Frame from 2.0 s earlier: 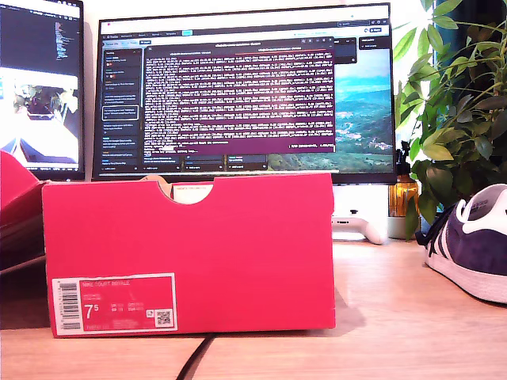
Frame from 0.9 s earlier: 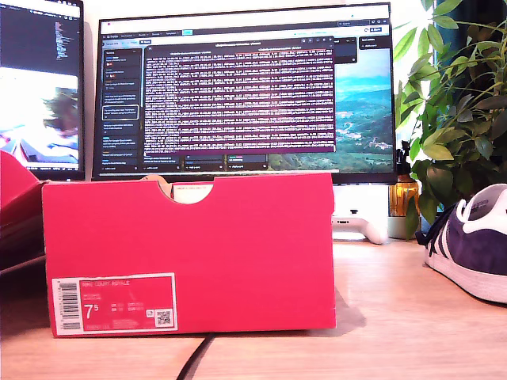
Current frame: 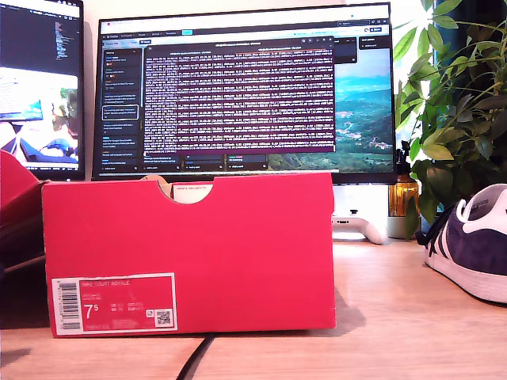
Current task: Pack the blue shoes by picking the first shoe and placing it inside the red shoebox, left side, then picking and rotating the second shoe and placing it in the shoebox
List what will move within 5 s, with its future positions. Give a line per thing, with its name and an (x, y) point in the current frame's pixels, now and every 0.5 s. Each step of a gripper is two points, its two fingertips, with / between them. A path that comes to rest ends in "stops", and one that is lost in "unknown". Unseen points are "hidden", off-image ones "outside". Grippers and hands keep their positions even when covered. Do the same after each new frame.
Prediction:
blue sneaker with white stripes: (478, 244) (478, 244) (478, 244) (478, 244) (479, 243) (480, 241) (464, 212) (386, 141) (278, 100) (227, 120) (192, 186)
red shoebox: (182, 253) (182, 253) (190, 253) stops
left gripper: (2, 269)/(2, 275) (19, 256)/(17, 262) (50, 248)/(50, 255) (59, 246)/(59, 253) (59, 246)/(59, 253) (59, 246)/(59, 253) (59, 246)/(59, 253) (59, 246)/(59, 253) (59, 246)/(59, 253) (59, 246)/(59, 253) (59, 250)/(59, 257)
right gripper: outside outside (472, 147)/(505, 150) (449, 186)/(491, 191) (441, 222)/(481, 223) (450, 244)/(478, 238) (436, 226)/(460, 218) (353, 145)/(379, 143) (244, 84)/(272, 93) (191, 100)/(222, 114) (154, 166)/(188, 180)

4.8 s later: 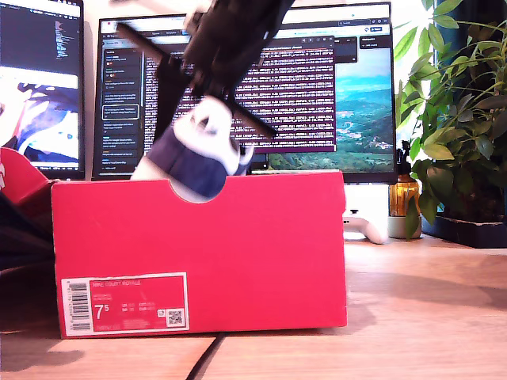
blue sneaker with white stripes: (193, 165) (190, 218) (182, 233) (174, 247) stops
left gripper: (59, 246)/(59, 253) (59, 256)/(59, 264) (61, 260)/(61, 268) (58, 264)/(58, 272) (47, 286)/(45, 296) (37, 307)/(32, 319) (31, 320)/(25, 333) stops
right gripper: (155, 146)/(189, 160) (151, 196)/(188, 211) (143, 204)/(190, 220) (164, 158)/(197, 171) (243, 148)/(282, 157) (323, 139)/(366, 143) (371, 133)/(417, 135) outside outside outside outside

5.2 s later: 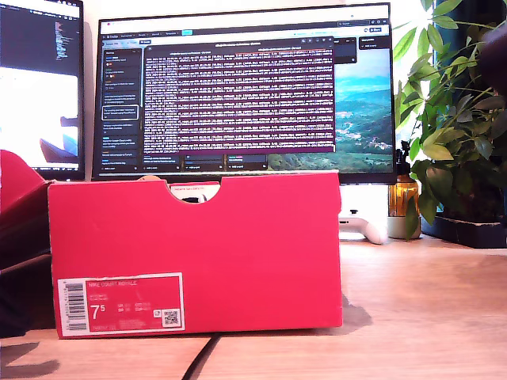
blue sneaker with white stripes: (174, 247) (174, 247) (174, 247) (173, 247) (167, 247) (162, 248) (159, 248) (159, 248) (159, 248) stops
blue sneaker with white stripes: hidden (499, 236) (464, 189) (423, 154) (365, 83) (307, 12) (262, 138) (249, 188) (257, 218) (253, 236) hidden
red shoebox: (189, 253) (189, 253) (189, 253) (187, 253) (180, 253) (173, 253) (169, 253) (169, 253) (170, 253) (170, 253) (174, 253)
left gripper: (31, 320)/(25, 333) (31, 320)/(25, 333) (37, 303)/(32, 329) (62, 234)/(62, 306) (57, 235)/(57, 277) (52, 236)/(52, 248) (48, 225)/(48, 235) stops
right gripper: outside outside outside (501, 178)/(505, 173) outside outside (299, 113)/(305, 107) (262, 175)/(268, 169) (262, 203)/(269, 198) (247, 199)/(255, 193) (260, 166)/(266, 164)

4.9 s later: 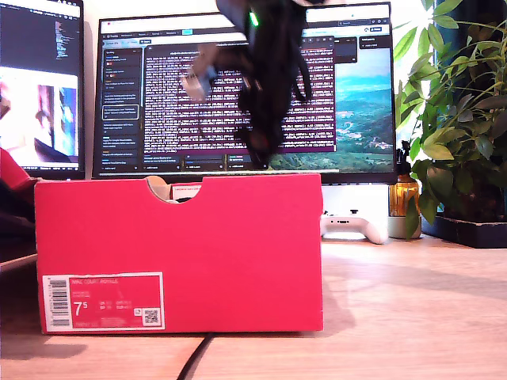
red shoebox: (172, 253) (180, 253) (183, 253) (182, 253) (182, 253) (182, 253) (182, 253) (182, 253) (182, 253) (182, 254) (183, 258)
right gripper: (260, 169)/(266, 168) (260, 150)/(264, 149) (284, 153)/(288, 153) (322, 166)/(327, 166) (347, 95)/(353, 95) (394, 46)/(399, 48) outside outside outside outside outside

